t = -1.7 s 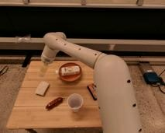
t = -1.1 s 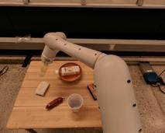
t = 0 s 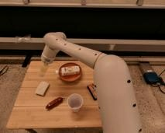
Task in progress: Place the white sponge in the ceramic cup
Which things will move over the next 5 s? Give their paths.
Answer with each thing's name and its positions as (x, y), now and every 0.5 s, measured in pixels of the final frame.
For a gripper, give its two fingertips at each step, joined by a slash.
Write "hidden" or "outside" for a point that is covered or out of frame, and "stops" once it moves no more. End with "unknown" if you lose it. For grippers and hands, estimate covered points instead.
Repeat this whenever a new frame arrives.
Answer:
white sponge: (42, 88) (42, 88) (42, 88) (42, 88) (42, 88) (42, 88) (42, 89) (42, 89) (43, 88) (42, 87) (40, 80)
robot's right gripper: (43, 64)/(41, 78) (40, 64)/(41, 78) (35, 68)/(42, 80) (35, 75)/(44, 86) (38, 78)/(47, 88) (38, 80)/(47, 90) (38, 83)/(47, 92) (39, 86)/(47, 94) (40, 88)/(45, 93) (42, 87)/(42, 88) (39, 81)/(40, 82)

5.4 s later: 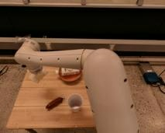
white sponge: (38, 75) (48, 77) (59, 80) (65, 82) (67, 86) (64, 91) (65, 93) (69, 91) (68, 90) (65, 86) (65, 86)
robot's right gripper: (38, 76)/(39, 77) (46, 80)/(46, 81) (60, 80)/(60, 81) (64, 82)/(65, 83) (67, 86)/(67, 87) (64, 92)/(64, 93) (66, 95)/(66, 96) (70, 90)/(70, 91) (68, 90)/(68, 92) (65, 88)/(65, 89) (65, 88)/(65, 89)

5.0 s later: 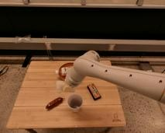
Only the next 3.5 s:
white sponge: (65, 86) (67, 91) (68, 96) (67, 99) (68, 99) (69, 100) (74, 101) (75, 102)
robot's right gripper: (65, 88)/(65, 89) (67, 92)/(67, 93) (67, 97)/(67, 99) (67, 100)/(67, 101) (68, 96)/(67, 107) (70, 92)/(67, 112) (71, 92)/(68, 112) (72, 91)/(69, 111)

